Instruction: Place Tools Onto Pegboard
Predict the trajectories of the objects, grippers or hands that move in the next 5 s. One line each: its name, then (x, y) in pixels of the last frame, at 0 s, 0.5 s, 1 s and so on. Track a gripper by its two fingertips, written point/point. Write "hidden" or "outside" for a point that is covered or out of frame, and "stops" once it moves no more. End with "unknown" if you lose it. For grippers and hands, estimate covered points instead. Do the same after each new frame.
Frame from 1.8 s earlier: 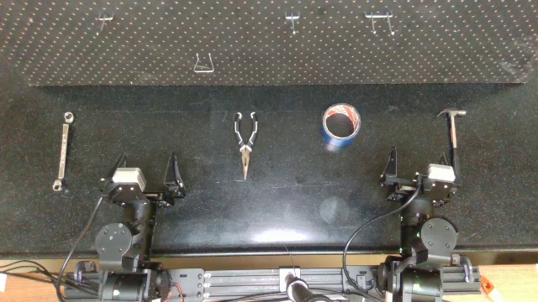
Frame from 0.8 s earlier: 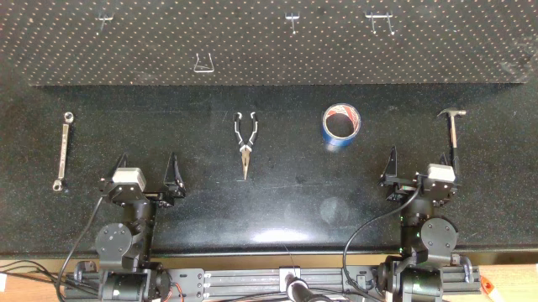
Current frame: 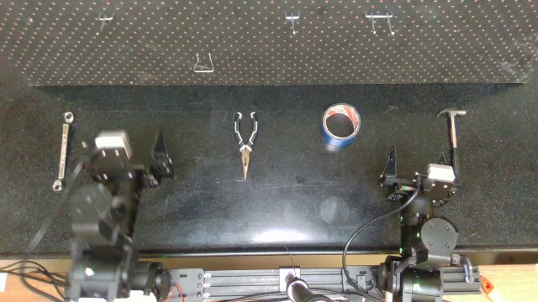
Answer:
robot's left gripper: (112, 133)/(161, 132) (65, 100)/(124, 101) (14, 179)/(72, 172) outside/(34, 203) outside/(38, 183) (20, 162)/(61, 161) (32, 152)/(71, 154) (40, 146)/(77, 146) (42, 148)/(79, 147) (45, 148)/(76, 147) (46, 149)/(75, 148)

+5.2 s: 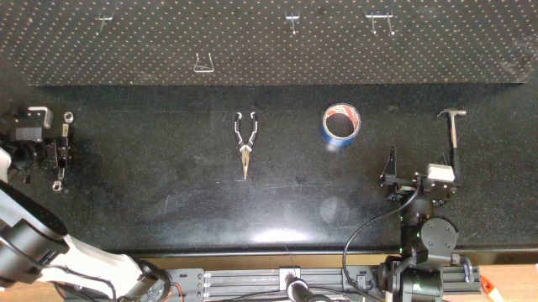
silver ring wrench: (64, 151) (64, 151) (64, 151) (63, 151) (61, 151) (61, 151) (62, 145) (65, 113) (71, 97) (79, 94) (86, 92)
robot's left gripper: (45, 150)/(74, 149) (49, 150)/(71, 149) (57, 147)/(71, 147) (60, 147)/(67, 147) (62, 147)/(66, 147) (63, 147)/(65, 147) (64, 148)/(66, 148) (42, 111)/(44, 110) (85, 90)/(87, 90) (93, 113)/(95, 113) (95, 98)/(97, 99)

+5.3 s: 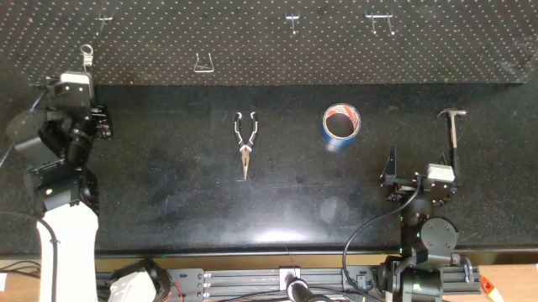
silver ring wrench: (91, 91) (94, 85) (95, 79) (99, 78) (101, 74) (115, 58) (119, 49) stops
robot's left gripper: (91, 86)/(93, 87) (99, 80)/(101, 80) (97, 73)/(99, 74) (100, 75)/(102, 75) (100, 70)/(102, 70) (97, 67)/(109, 69) (85, 73)/(129, 79) (76, 105)/(126, 109) (58, 117)/(113, 117) (101, 93)/(153, 97) (187, 131)/(230, 122)

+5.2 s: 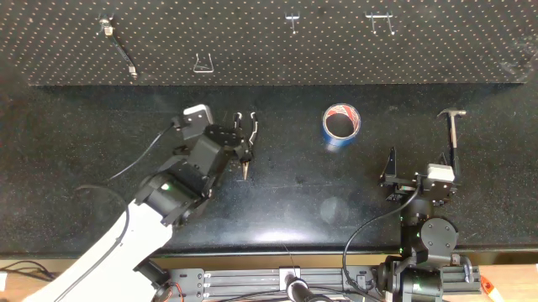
robot's left gripper: (202, 145)/(241, 133) (192, 178)/(236, 167) (230, 144)/(273, 135) (222, 127)/(263, 136) (226, 133)/(267, 133) (224, 138)/(263, 136) (225, 131)/(263, 130) stops

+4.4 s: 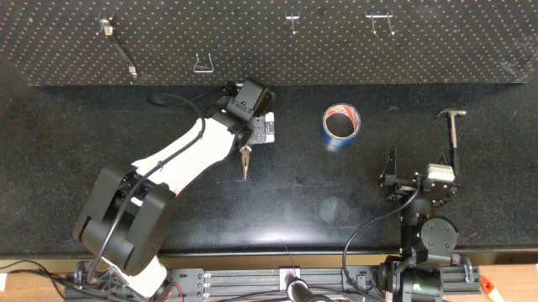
black and white needle-nose pliers: (245, 143) (245, 143) (245, 143) (245, 143) (245, 143) (228, 135) (200, 123) (171, 111) (171, 87) (169, 69) (174, 66)
robot's left gripper: (227, 130)/(265, 128) (227, 129)/(265, 129) (236, 129)/(256, 129) (236, 129)/(256, 129) (236, 129)/(256, 129) (236, 129)/(256, 129) (218, 125)/(241, 125) (161, 95)/(190, 98) (144, 58)/(174, 60) (152, 52)/(181, 54) (165, 48)/(193, 50)

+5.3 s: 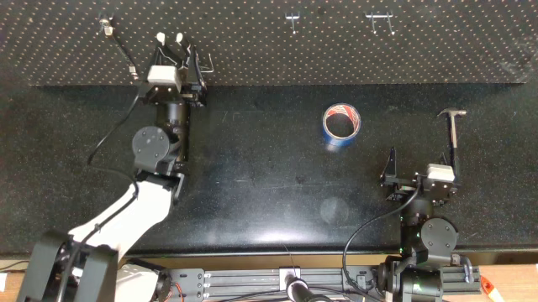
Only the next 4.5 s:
black and white needle-nose pliers: (179, 64) (185, 58) (192, 52) (198, 50) (201, 64) stops
robot's left gripper: (164, 48)/(191, 49) (171, 23)/(198, 24) (178, 27)/(204, 28) (183, 37)/(207, 38) (170, 30)/(216, 30) (104, 67)/(160, 66) (77, 144)/(134, 139) (110, 154)/(156, 150) (114, 157)/(159, 153) (114, 157)/(159, 153)

